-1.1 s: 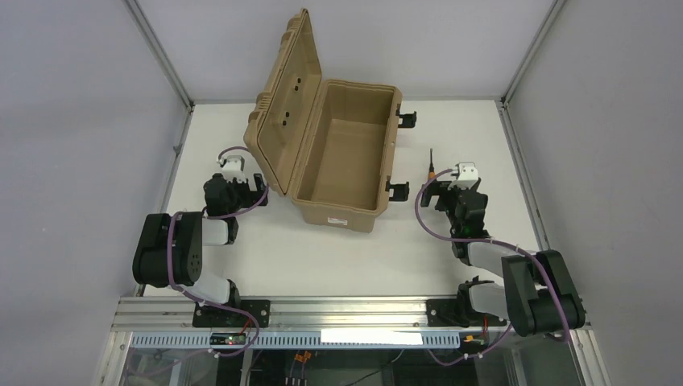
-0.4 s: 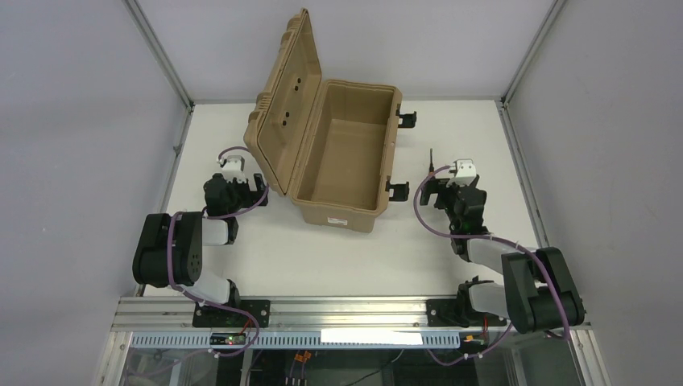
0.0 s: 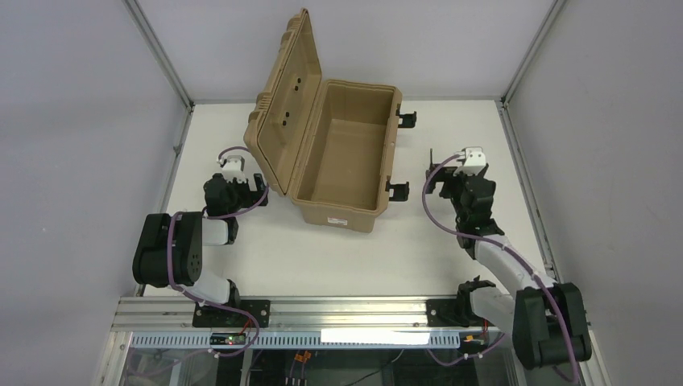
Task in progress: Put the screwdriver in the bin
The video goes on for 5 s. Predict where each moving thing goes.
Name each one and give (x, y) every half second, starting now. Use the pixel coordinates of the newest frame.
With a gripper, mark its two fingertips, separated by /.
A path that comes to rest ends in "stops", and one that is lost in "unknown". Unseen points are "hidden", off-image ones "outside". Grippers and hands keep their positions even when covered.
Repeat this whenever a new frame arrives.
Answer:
orange-handled screwdriver: (431, 171) (431, 171) (431, 171) (431, 171) (431, 171) (431, 171) (431, 171) (432, 170) (437, 164) (449, 139) (467, 108)
right gripper: (427, 193)/(443, 196) (441, 171)/(459, 175) (452, 147)/(474, 151) (456, 132)/(478, 135) (445, 129)/(467, 132) (433, 149)/(453, 151) (423, 174)/(443, 176) (424, 182)/(444, 186) (433, 176)/(441, 177) (445, 152)/(453, 153) (462, 123)/(471, 125)

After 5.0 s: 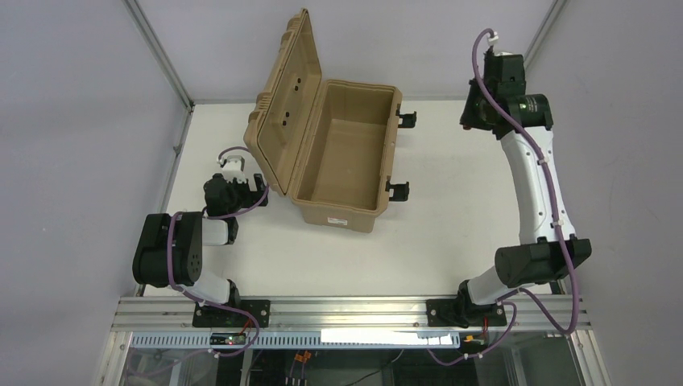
orange-handled screwdriver: (467, 108) hidden hidden hidden hidden hidden hidden (357, 176) stops
right gripper: (462, 124)/(471, 126) (447, 124)/(455, 126) (394, 134)/(401, 136) (355, 143)/(362, 146) (346, 168)/(354, 172) (344, 187)/(352, 190) (333, 187)/(353, 193) (326, 165)/(349, 171) (328, 147)/(352, 150) (344, 134)/(367, 133) (408, 129)/(432, 130)

